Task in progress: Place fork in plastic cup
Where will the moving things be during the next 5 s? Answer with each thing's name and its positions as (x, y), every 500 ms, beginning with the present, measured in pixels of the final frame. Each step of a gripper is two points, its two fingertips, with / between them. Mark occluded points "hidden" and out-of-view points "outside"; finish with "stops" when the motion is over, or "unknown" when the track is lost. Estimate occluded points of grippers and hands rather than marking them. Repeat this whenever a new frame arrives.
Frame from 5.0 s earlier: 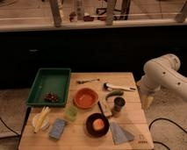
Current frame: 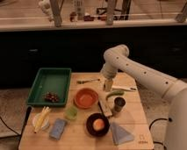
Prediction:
robot gripper: (108, 92)/(105, 89) (107, 92)/(103, 89) (105, 92)/(102, 88) (104, 92)/(100, 88) (103, 92)/(99, 88) (101, 93)/(97, 88) (100, 93)/(95, 88) (99, 93)/(94, 88) (97, 93)/(92, 87) (96, 93)/(91, 87) (95, 93)/(90, 87)

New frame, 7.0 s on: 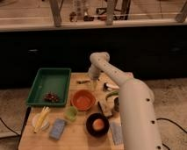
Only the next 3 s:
robot gripper: (94, 90)/(89, 82) (93, 90)/(88, 83) (93, 90)/(88, 83) (91, 87)/(89, 84) (90, 86)/(89, 84) (90, 85)/(89, 83) (91, 84)/(89, 82)

